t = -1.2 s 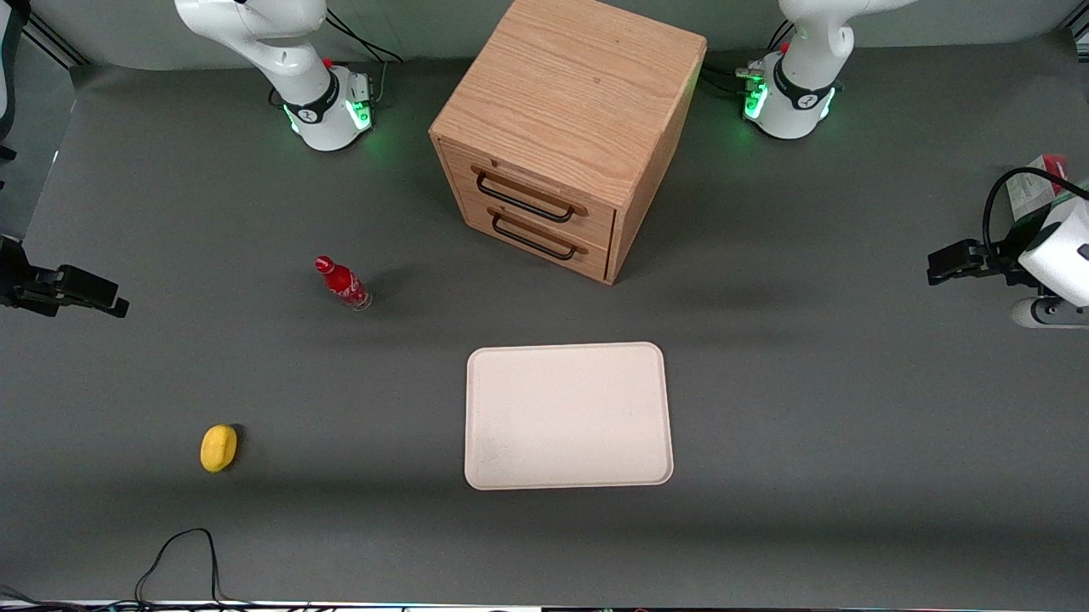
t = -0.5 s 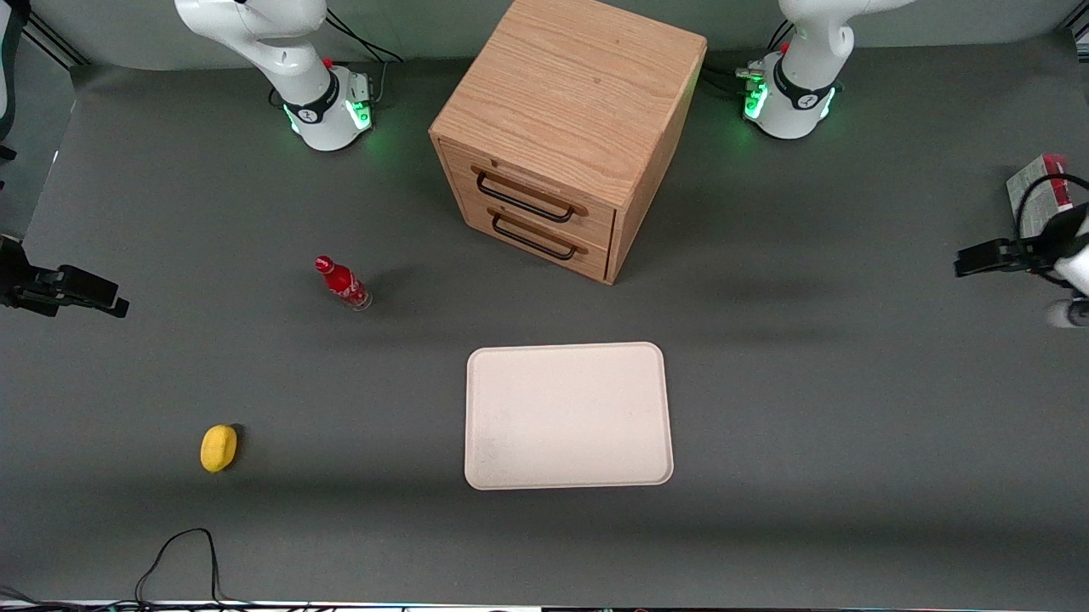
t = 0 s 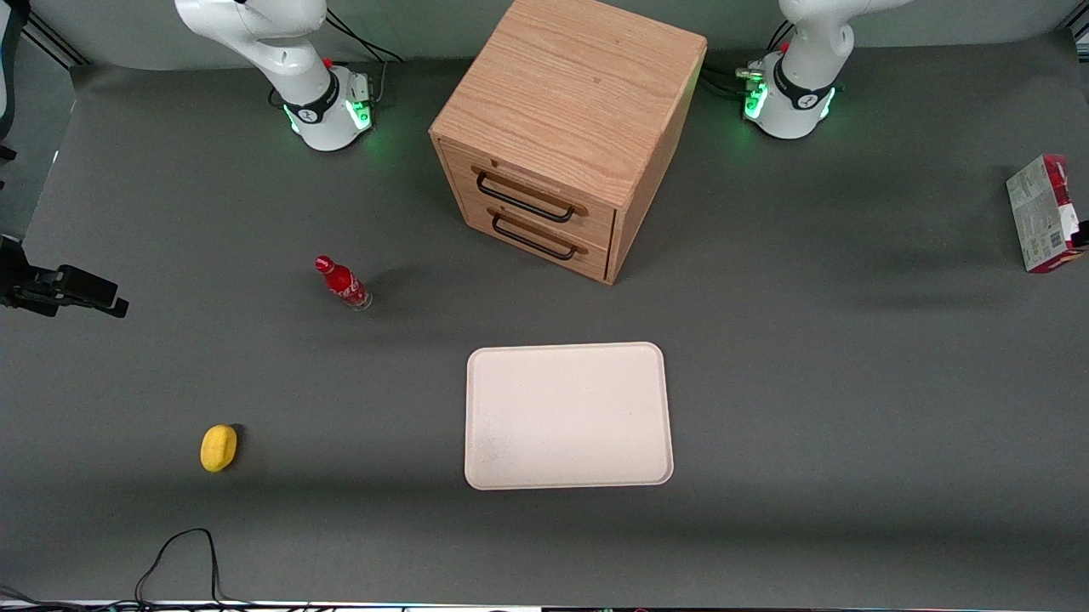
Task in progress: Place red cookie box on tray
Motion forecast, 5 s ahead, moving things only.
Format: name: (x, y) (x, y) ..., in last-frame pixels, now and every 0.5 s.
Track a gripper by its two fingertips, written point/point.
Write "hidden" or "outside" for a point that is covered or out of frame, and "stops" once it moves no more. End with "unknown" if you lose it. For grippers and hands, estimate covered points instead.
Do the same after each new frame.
red and white cookie box: (1046, 214) (1046, 215) (1046, 219) (1045, 223) (995, 257) (915, 311) (835, 364) (744, 387) (653, 410) stops
right gripper: (1074, 243)/(1079, 231) (1065, 213)/(1068, 199) (1058, 216)/(1063, 203) (1051, 220)/(1059, 206) (996, 253)/(1007, 240) (912, 304)/(927, 294) (827, 355)/(847, 347) (731, 382)/(756, 377) (635, 408)/(665, 406) (743, 377)/(761, 370) (852, 346)/(857, 333)

